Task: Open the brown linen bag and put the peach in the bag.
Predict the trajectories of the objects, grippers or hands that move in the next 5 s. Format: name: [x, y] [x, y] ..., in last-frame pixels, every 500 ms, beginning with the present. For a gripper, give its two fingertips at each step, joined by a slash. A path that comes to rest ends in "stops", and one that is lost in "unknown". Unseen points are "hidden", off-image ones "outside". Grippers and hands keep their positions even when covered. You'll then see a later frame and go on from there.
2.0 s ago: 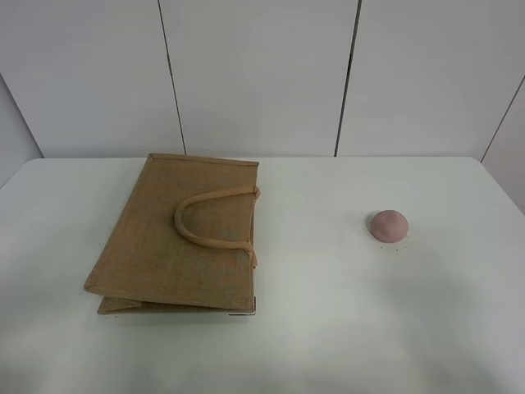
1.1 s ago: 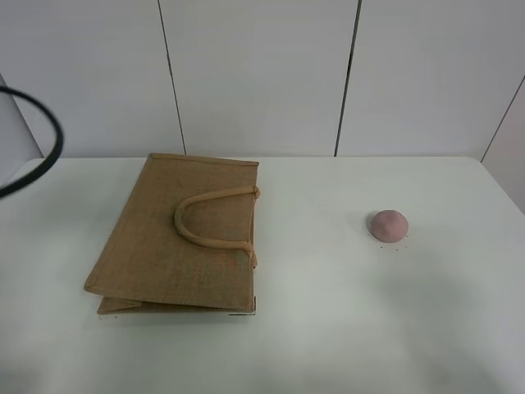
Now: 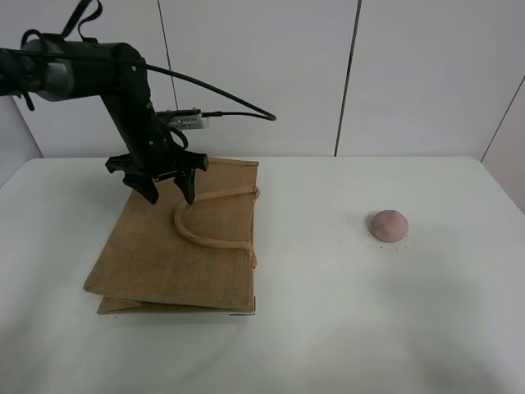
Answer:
brown linen bag: [184, 236] [184, 236] [184, 238] [184, 238] [185, 235] [185, 230] [188, 216] [191, 209] stops
left gripper: [154, 204]/[190, 204] [164, 217]/[198, 219] [169, 230]/[201, 231] [175, 225]/[191, 227] [175, 197]/[181, 198] [164, 116]/[171, 117] [142, 69]/[150, 71] [132, 47]/[140, 49] stops
right gripper: outside outside outside outside outside outside outside outside outside [404, 220]/[462, 220] [375, 217]/[425, 215]

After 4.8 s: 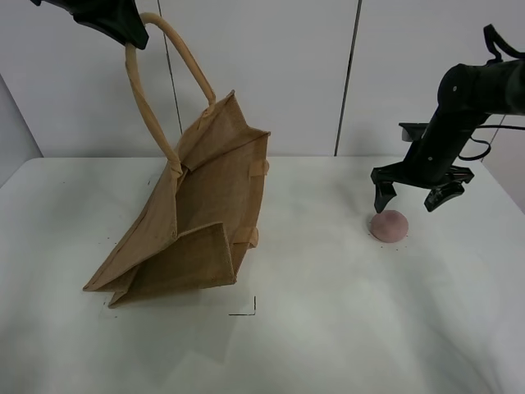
pink peach: [389, 226] [389, 226] [390, 227] [373, 185] [356, 143] [283, 168] [210, 193] [195, 195] [185, 193] [180, 211] [181, 211]
right gripper: [378, 213]/[429, 211] [369, 226]/[416, 224] [370, 233]/[407, 231] [354, 183]/[378, 190] [339, 134]/[349, 148] [269, 162]/[271, 177] [199, 190]/[194, 207] [184, 192]/[180, 207] [173, 192]/[168, 210] [171, 191]/[181, 211] [239, 198]/[271, 200]

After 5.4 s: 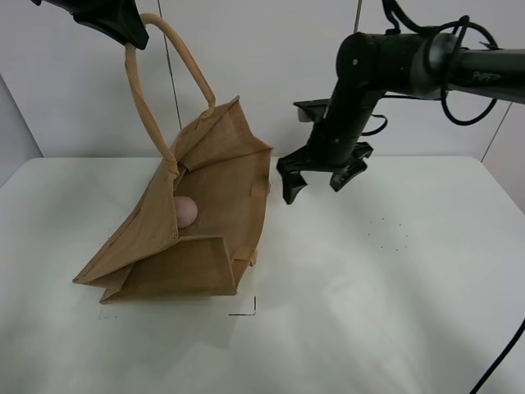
brown linen bag: [190, 213] [190, 213] [190, 213] [190, 213] [190, 213] [190, 213] [192, 218] [194, 231] [195, 237] stops
left gripper: [135, 47]/[143, 49] [135, 47]/[143, 49] [135, 47]/[143, 49] [135, 47]/[143, 49] [135, 47]/[143, 49] [135, 47]/[143, 49] [138, 62]/[147, 64] [154, 117]/[161, 118] [169, 168]/[177, 170] [180, 207]/[192, 208] [167, 194]/[193, 194]
right gripper: [289, 204]/[336, 191] [380, 192]/[431, 190] [422, 218]/[482, 217] outside outside outside outside outside outside outside outside

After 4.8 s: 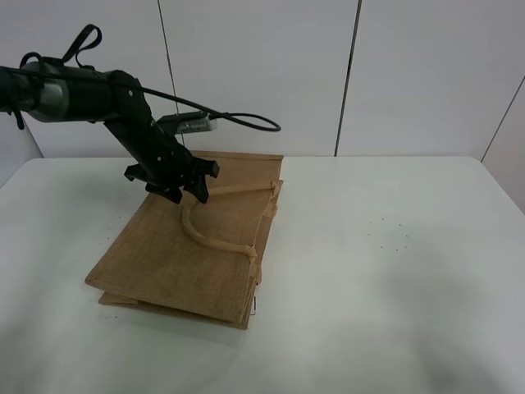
left gripper: [178, 204]/[204, 203] [141, 174]/[169, 176] [87, 183]/[118, 181] [67, 174]/[103, 172] outside outside outside outside outside outside outside

